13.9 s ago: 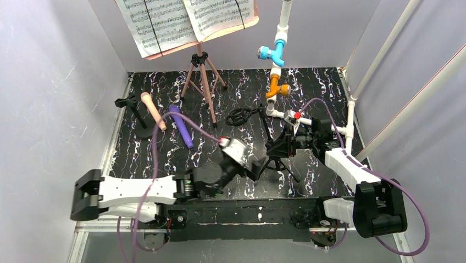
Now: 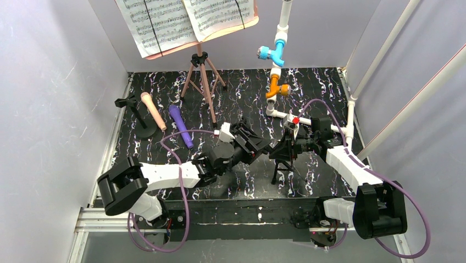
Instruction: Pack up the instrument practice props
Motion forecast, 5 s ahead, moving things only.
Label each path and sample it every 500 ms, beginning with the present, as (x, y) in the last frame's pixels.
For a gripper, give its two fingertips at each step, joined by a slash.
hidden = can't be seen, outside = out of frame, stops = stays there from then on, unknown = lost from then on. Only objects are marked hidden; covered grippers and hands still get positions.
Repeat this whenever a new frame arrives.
black tripod microphone stand with shock mount: (267, 148) (266, 147) (266, 147) (268, 145) (271, 144) (272, 143) stops
left gripper: (269, 144)/(262, 152) (266, 152)/(261, 166) (266, 157)/(260, 175) (273, 149)/(264, 162) (277, 141)/(268, 152) (277, 140)/(268, 151) (276, 143)/(267, 152) (274, 147)/(266, 155) (274, 150)/(266, 159) (276, 144)/(269, 157) (277, 139)/(271, 154)

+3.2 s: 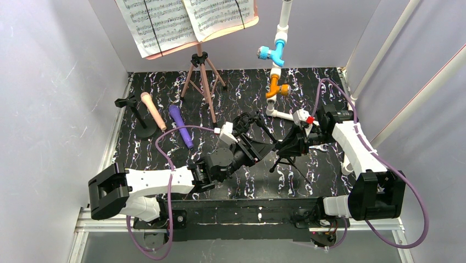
left gripper: (275, 145)/(267, 153) (274, 149)/(266, 157) (275, 147)/(267, 158) (276, 141)/(270, 155) (278, 134)/(273, 149) (280, 125)/(276, 135) (286, 122)/(282, 130) (289, 122)/(284, 131) (281, 131)/(274, 140) (273, 142)/(265, 151) (277, 139)/(270, 147)

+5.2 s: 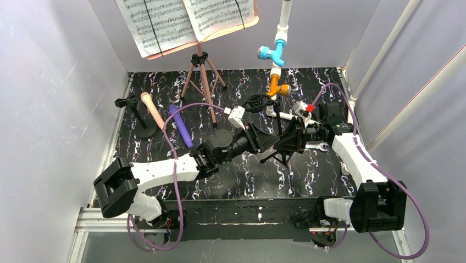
left gripper: (279, 138)/(272, 146) (282, 140)/(276, 148) (286, 143)/(281, 151) (281, 153)/(275, 163) (268, 161)/(260, 175) (261, 154)/(269, 170) (270, 150)/(275, 162) (281, 149)/(277, 157) (278, 144)/(273, 151) (277, 154)/(275, 162) (277, 143)/(271, 153)

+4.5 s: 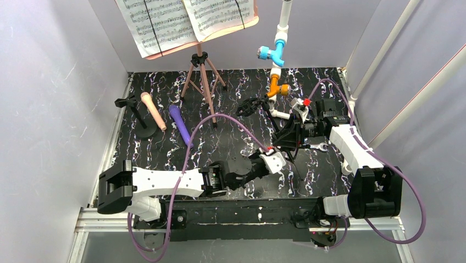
left gripper: (277, 155)/(275, 163) (277, 144)/(271, 154) (279, 140)/(272, 150) (284, 142)/(278, 150) (284, 149)/(278, 158) (273, 152)/(264, 165) (265, 153)/(258, 168) (268, 146)/(275, 158) (274, 146)/(274, 155) (278, 148)/(274, 155) (279, 156)/(276, 165)
right gripper: (274, 139)/(277, 147) (274, 139)/(277, 147) (275, 140)/(278, 147) (275, 141)/(278, 148) (275, 142)/(278, 149) (273, 143)/(276, 150) (271, 145)/(275, 152) (272, 149)/(277, 157) (273, 148)/(278, 155) (273, 146)/(277, 153) (269, 141)/(273, 149)

